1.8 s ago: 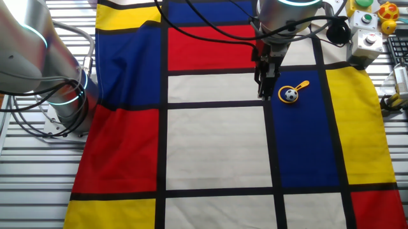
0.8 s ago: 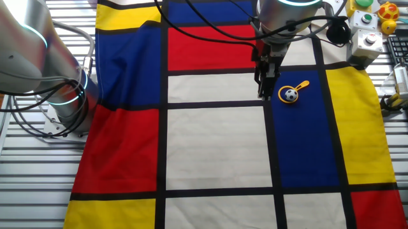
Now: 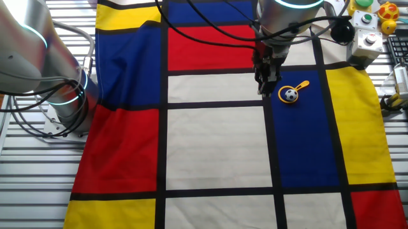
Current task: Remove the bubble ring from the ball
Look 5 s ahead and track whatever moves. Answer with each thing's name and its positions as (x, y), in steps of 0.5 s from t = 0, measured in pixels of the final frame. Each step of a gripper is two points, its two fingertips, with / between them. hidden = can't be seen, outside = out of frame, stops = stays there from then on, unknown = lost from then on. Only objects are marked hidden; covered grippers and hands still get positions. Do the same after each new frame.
gripper: (257, 68)/(262, 96) (257, 78)/(261, 90) (266, 85)/(266, 85) (289, 85)/(289, 85) (293, 87)/(293, 87) (293, 91)/(293, 91) (293, 91)/(293, 91) (293, 92)/(293, 92) (293, 91)/(293, 91) (295, 93)/(296, 94) (292, 92)/(298, 102)

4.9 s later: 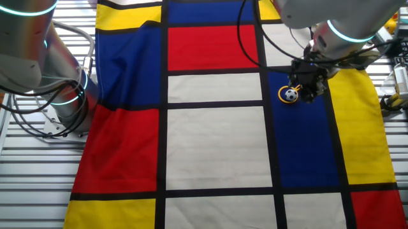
small black and white soccer ball: (291, 95) (291, 94) (292, 92) (292, 90) (289, 85) (286, 78) (285, 76) (285, 76) (286, 76) (281, 74) (276, 73)
gripper: (292, 92)/(298, 102) (290, 93)/(297, 103) (290, 93)/(296, 104) (290, 90)/(295, 98) (285, 77)/(289, 86) (283, 74)/(286, 83) (283, 74)/(286, 83) (283, 75)/(287, 84) (283, 75)/(287, 84) (274, 67)/(277, 75) (273, 70)/(276, 79)

